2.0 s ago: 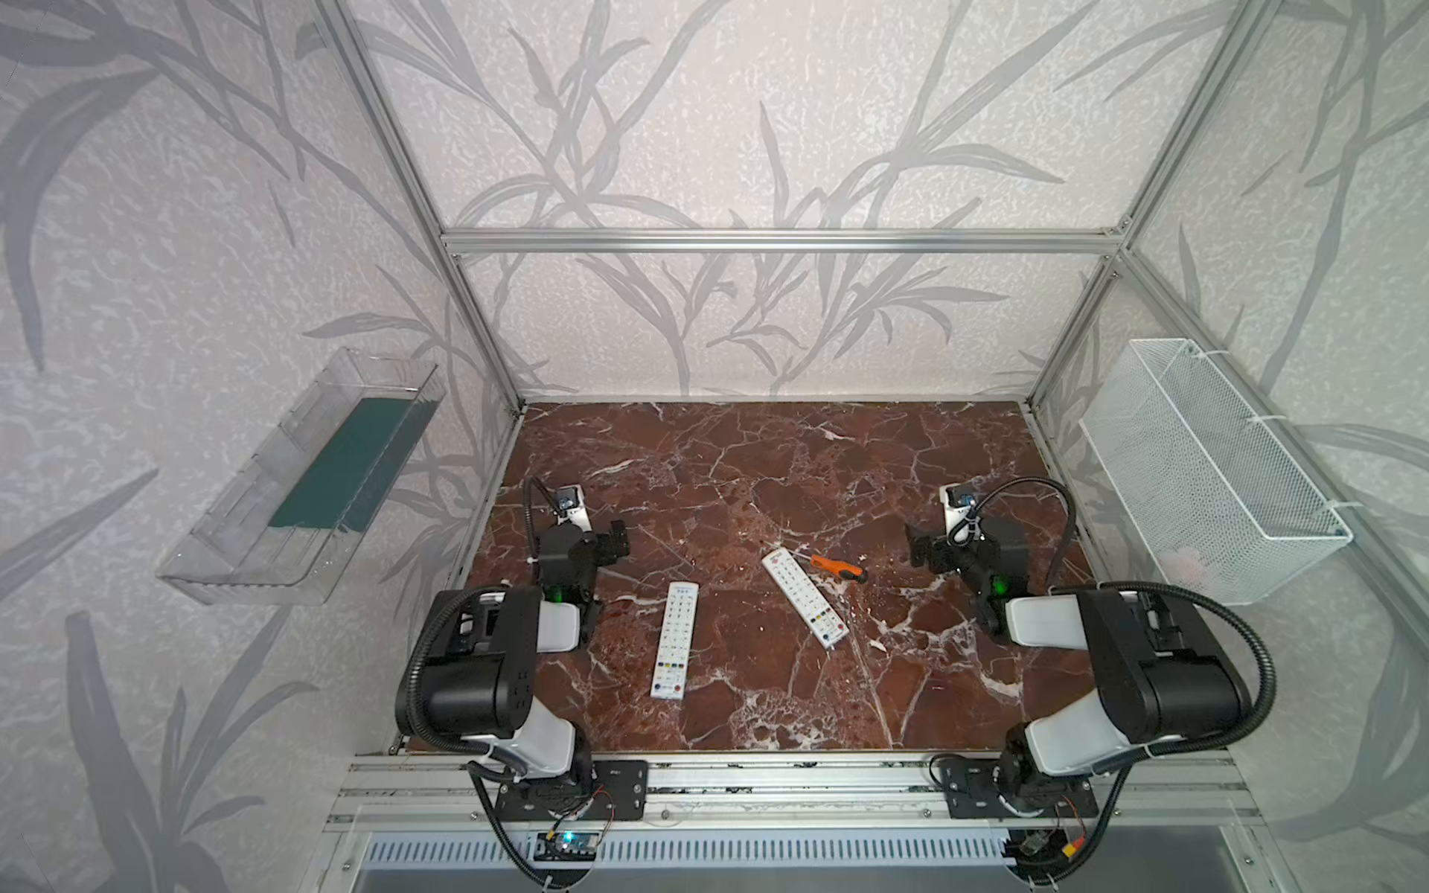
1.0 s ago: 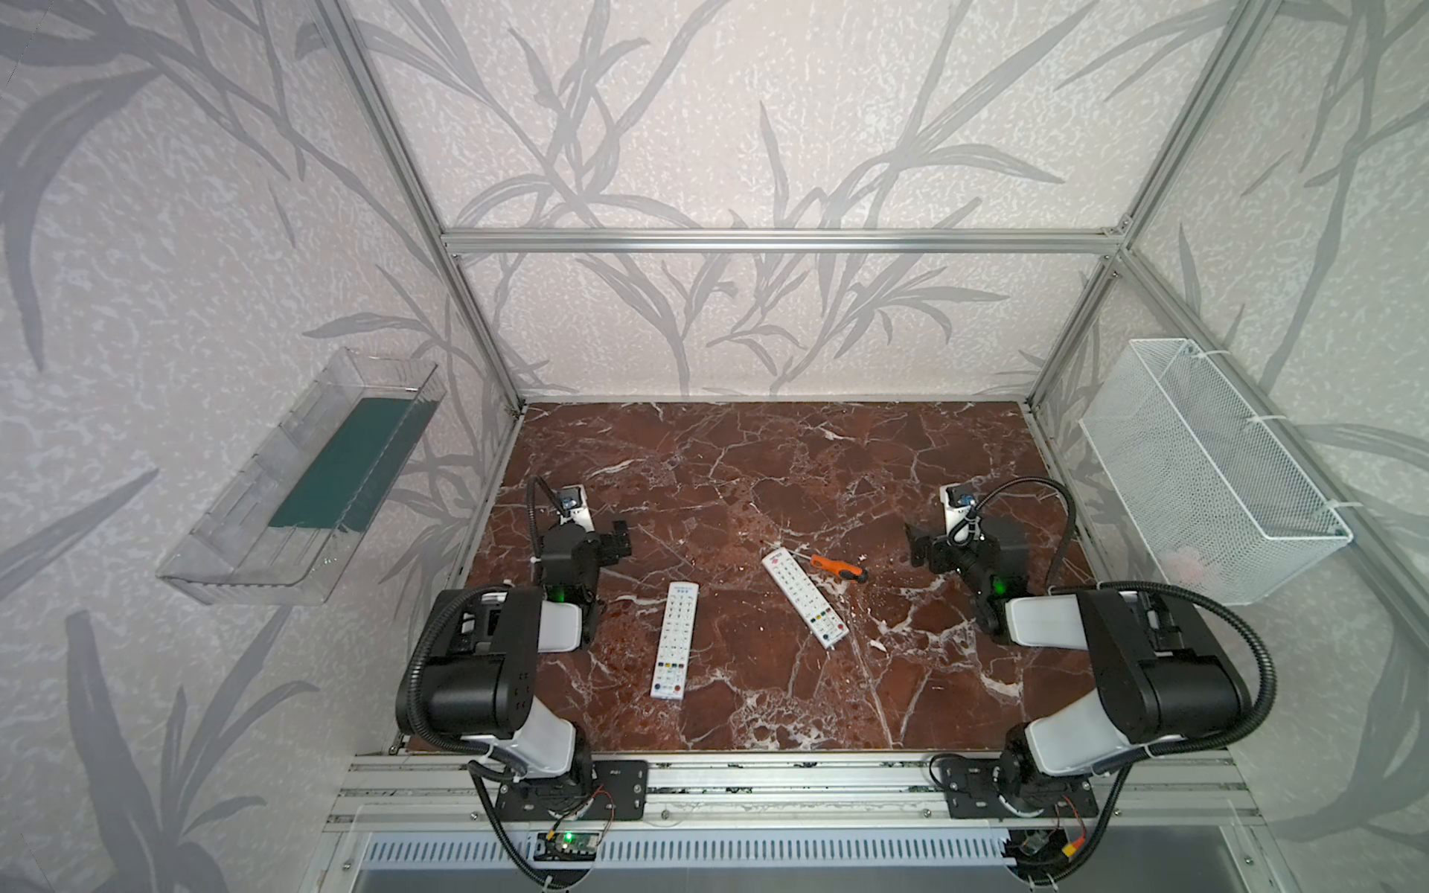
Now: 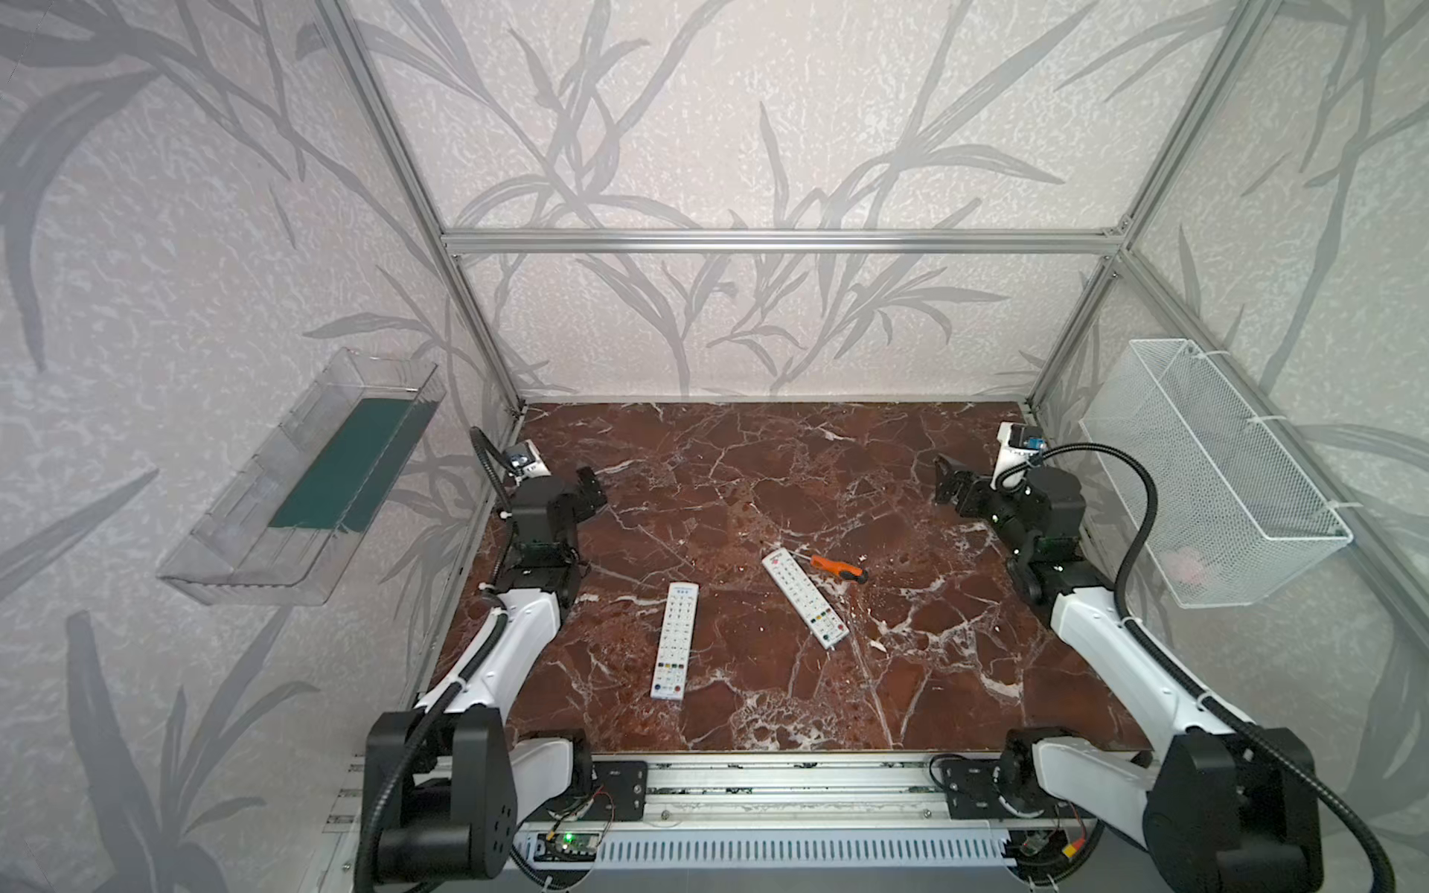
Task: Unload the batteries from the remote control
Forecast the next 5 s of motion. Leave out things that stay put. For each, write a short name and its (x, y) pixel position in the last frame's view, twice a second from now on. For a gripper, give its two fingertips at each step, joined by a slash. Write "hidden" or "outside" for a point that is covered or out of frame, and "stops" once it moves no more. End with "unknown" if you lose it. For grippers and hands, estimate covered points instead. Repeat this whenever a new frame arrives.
white remote control: (804, 596) (804, 596) (804, 596) (804, 596) (803, 590) (802, 580) (789, 548) (793, 517) (799, 513) (799, 518) (759, 540)
robot's left gripper: (525, 486)/(579, 462) (616, 517)/(661, 497) (646, 557)/(688, 538) (649, 566)/(691, 545) (653, 568)/(693, 547) (660, 568)/(697, 546) (727, 538)/(753, 530) (779, 545)/(798, 553) (809, 548)/(820, 553) (806, 554)/(816, 557) (744, 575)/(767, 586)
robot's right gripper: (937, 457)/(988, 461) (808, 566)/(849, 547) (784, 619)/(821, 588) (781, 611)/(813, 585) (783, 603)/(805, 586) (783, 589)/(803, 580) (776, 541)/(785, 540) (786, 501)/(788, 502) (792, 504)/(793, 505) (805, 501)/(809, 503) (894, 506)/(931, 507)

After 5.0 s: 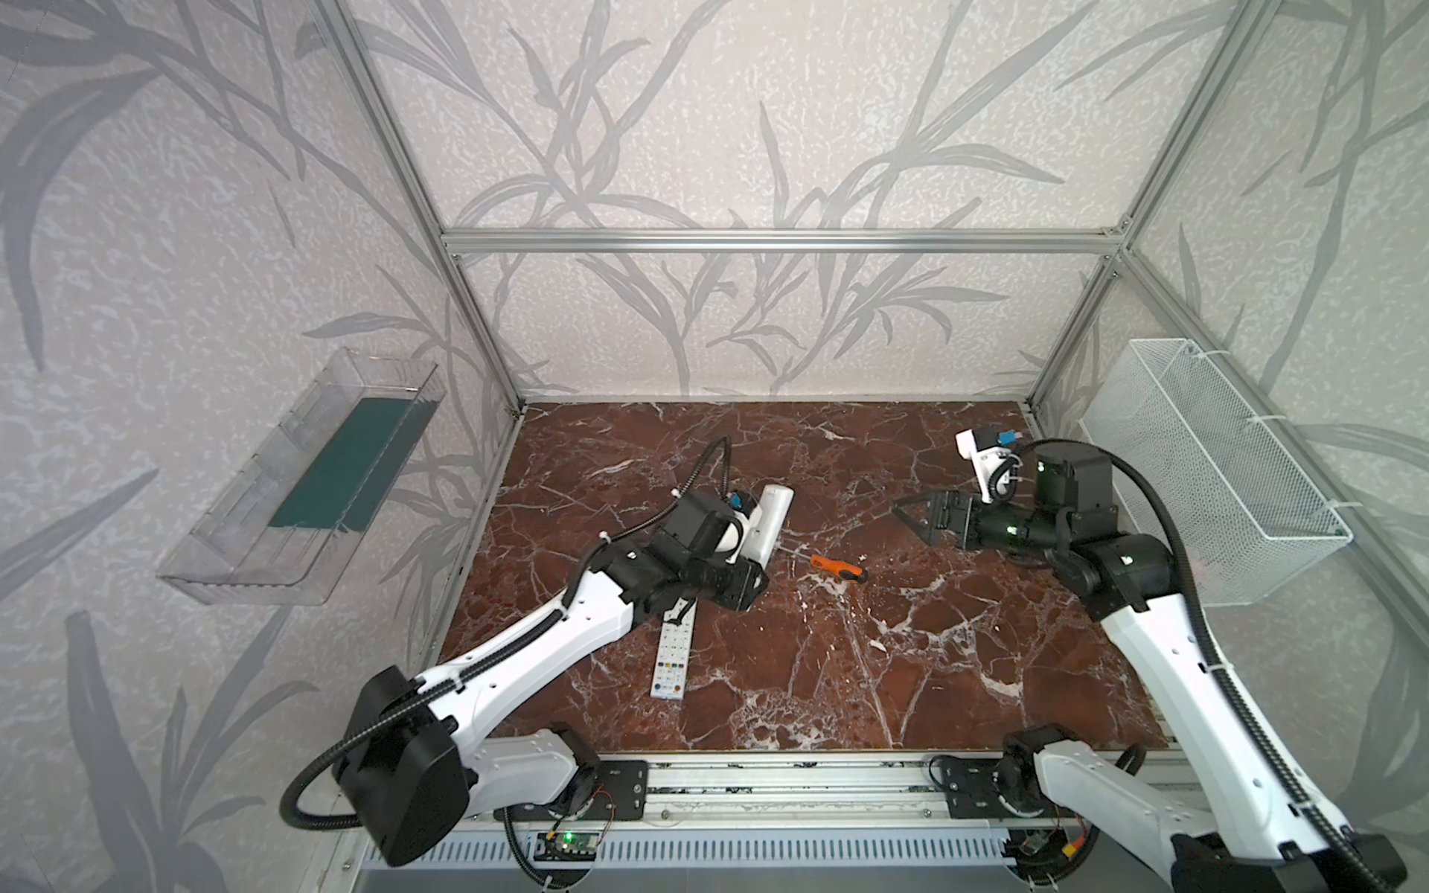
white remote control: (759, 540) (788, 609) (813, 636) (817, 643) (815, 640) (813, 638) (813, 638) (813, 638) (812, 637) (809, 622) (801, 615)
white battery cover: (773, 505) (824, 594) (851, 627) (855, 636) (853, 635) (851, 632) (851, 632) (851, 632) (850, 631) (847, 626) (837, 625)
robot's left gripper: (744, 575)/(767, 586) (756, 613)/(769, 638) (779, 630)/(787, 658) (785, 637)/(792, 663) (780, 620)/(793, 674) (755, 596)/(795, 638) (688, 584)/(723, 561) (690, 586)/(718, 558) (690, 589)/(718, 561) (694, 589)/(722, 563) (738, 597)/(765, 580)
robot's right gripper: (894, 506)/(931, 507) (906, 525)/(952, 529) (898, 536)/(943, 543) (901, 536)/(945, 543) (904, 536)/(948, 543) (893, 482)/(926, 488) (798, 628)/(802, 570) (813, 666)/(797, 611) (816, 654)/(807, 620) (808, 643)/(805, 618) (795, 627)/(794, 601)

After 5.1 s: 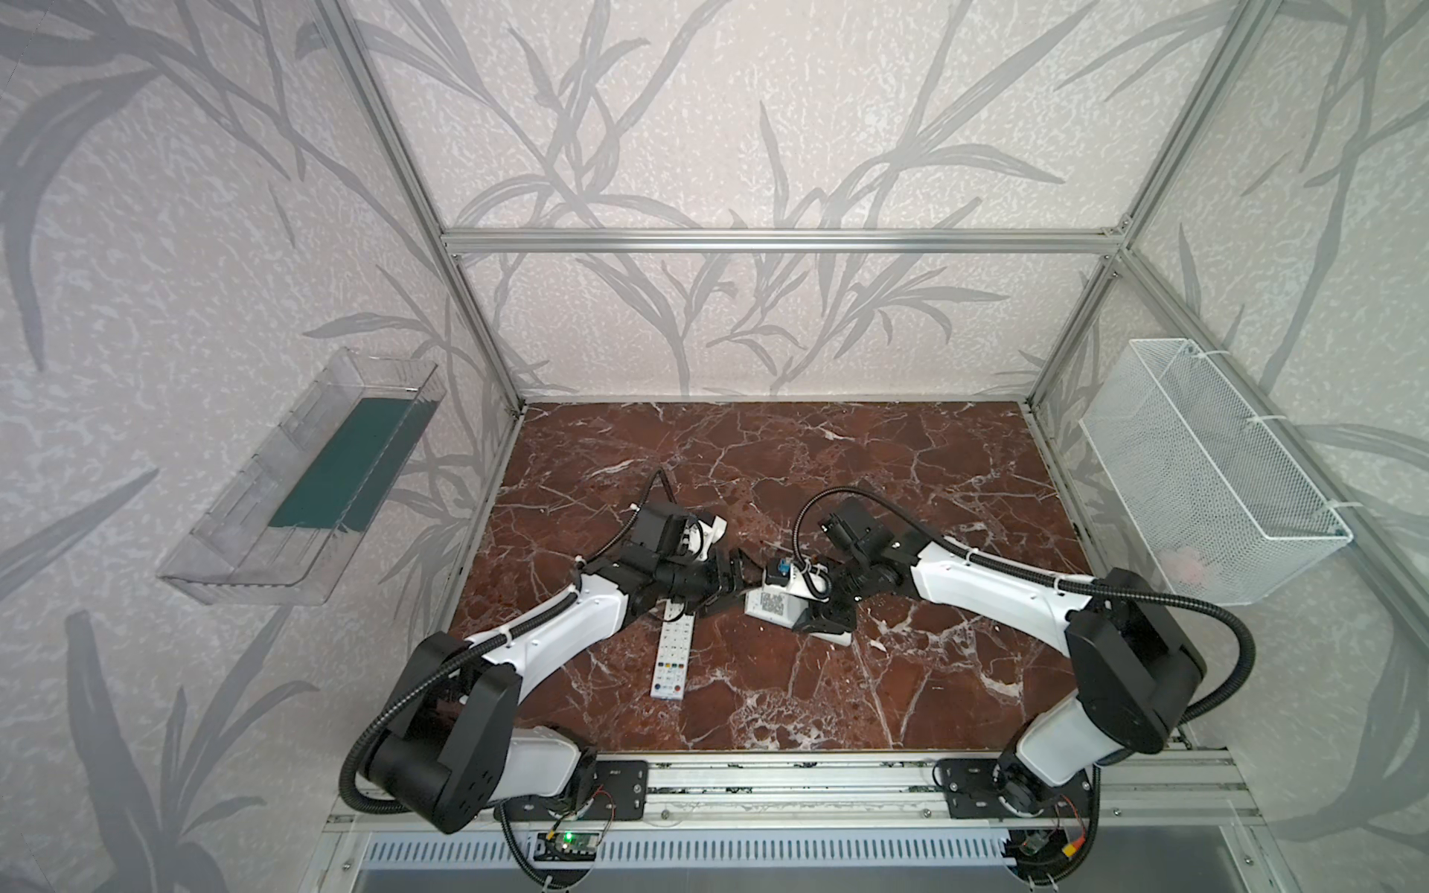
robot's right gripper: (795, 629)/(794, 603) (791, 628)/(791, 600) (809, 563)/(837, 518) (855, 555)/(893, 565) (824, 610)/(862, 626) (814, 615)/(851, 631) (808, 615)/(842, 631) stops

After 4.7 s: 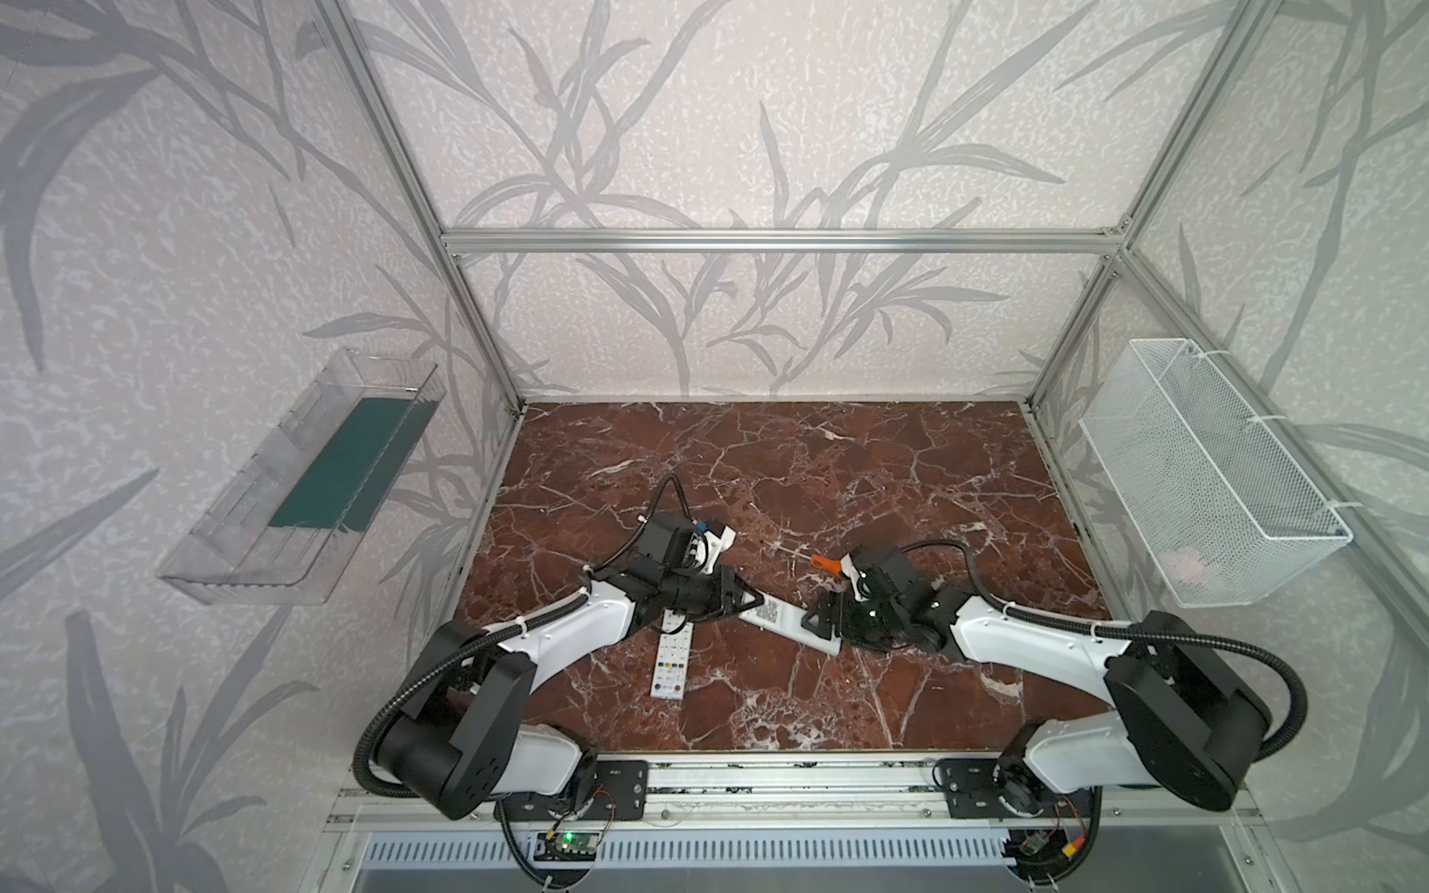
white battery cover: (824, 636) (831, 640) (854, 641) (873, 648) stops
robot's left gripper: (757, 603)/(762, 602) (761, 604)/(766, 603) (763, 605)/(768, 605) (762, 605)/(767, 604) (757, 604)/(766, 602) (735, 604)/(767, 591) (723, 592)/(760, 582) (709, 566)/(745, 561) stops
robot's right gripper: (804, 627)/(838, 637) (814, 627)/(860, 632) (837, 631)/(891, 634) (872, 636)/(928, 640) (843, 631)/(893, 629) (842, 616)/(891, 616) (841, 604)/(884, 593) (832, 595)/(856, 554) (843, 594)/(857, 554) (842, 580)/(849, 560) (830, 575)/(836, 563)

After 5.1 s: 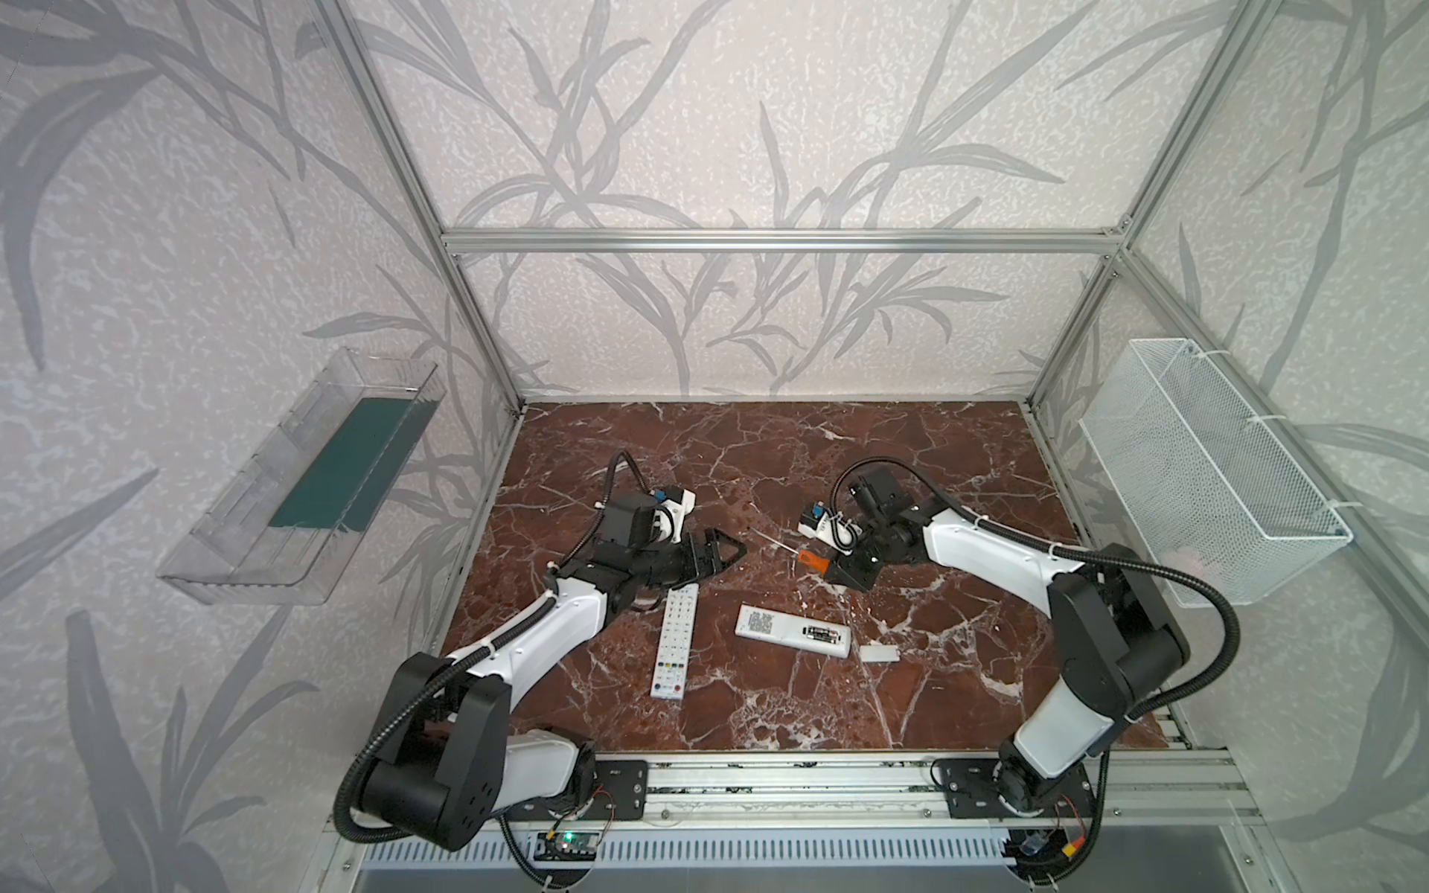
orange-handled screwdriver: (817, 563) (801, 579) (798, 578) (799, 564) (803, 540) (808, 536) (808, 536) (808, 536) (827, 544) (873, 560) (890, 597)
robot's left gripper: (714, 561)/(744, 549) (745, 563)/(769, 552) (763, 544)/(769, 541) (767, 536)/(767, 535) (764, 513)/(764, 512) (772, 515)/(772, 514) (776, 517)/(776, 516) (776, 516)/(776, 515) (745, 547)/(754, 523) (697, 543)/(744, 551) (740, 573)/(749, 630)
robot's right gripper: (826, 578)/(833, 566) (809, 597)/(815, 588) (803, 602)/(807, 594) (809, 578)/(829, 565) (816, 551)/(836, 557) (813, 547)/(827, 551) (812, 540)/(821, 542) (810, 541)/(814, 542) (828, 551)/(834, 552) (877, 570)/(888, 570) (904, 615)/(915, 613)

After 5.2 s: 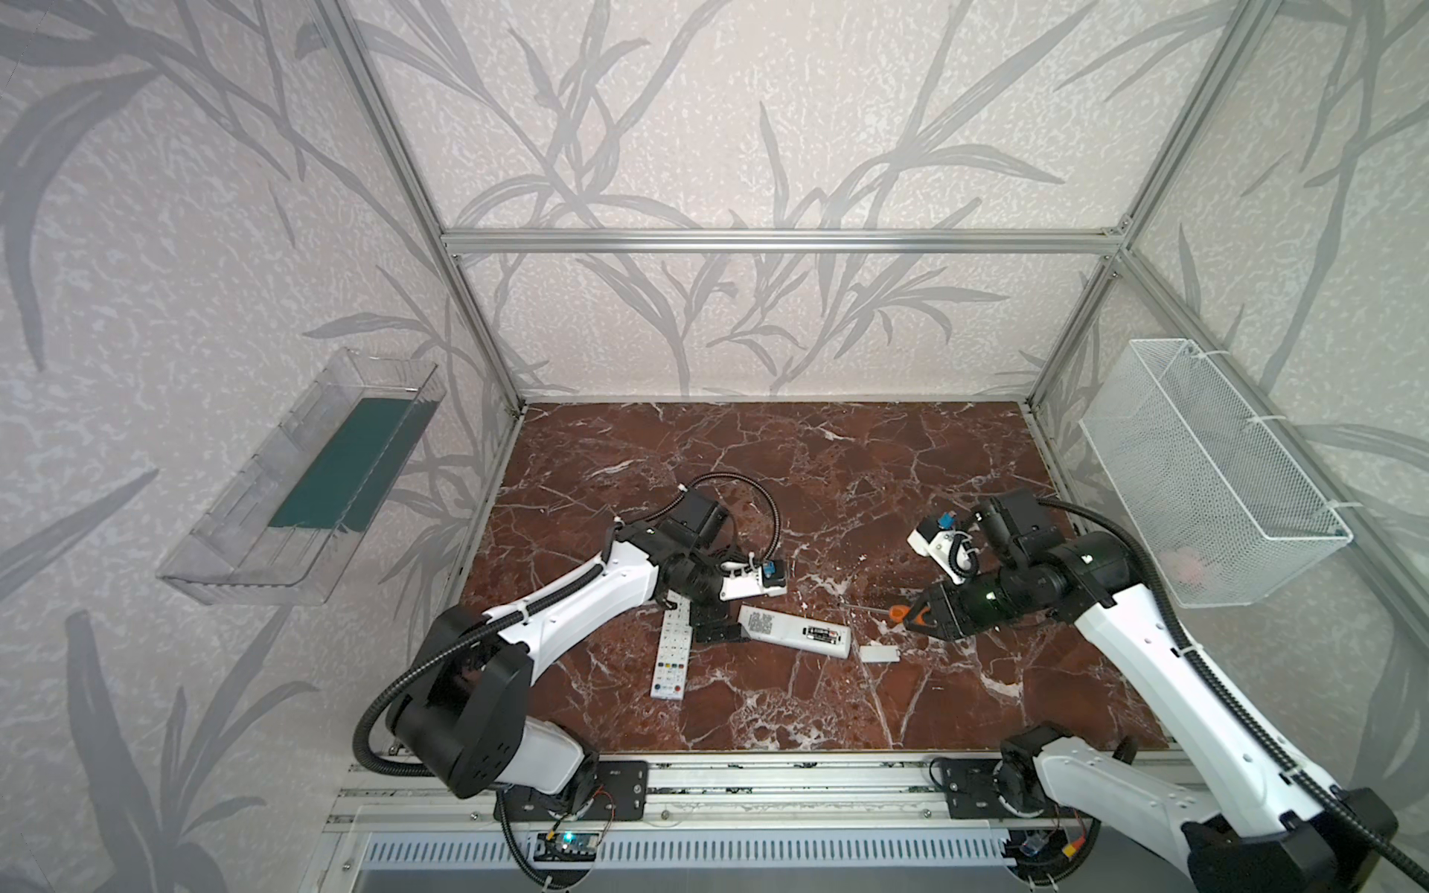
robot's left gripper: (749, 583)/(748, 639) (761, 591)/(758, 639) (762, 600)/(758, 642) (766, 608)/(762, 633) stops

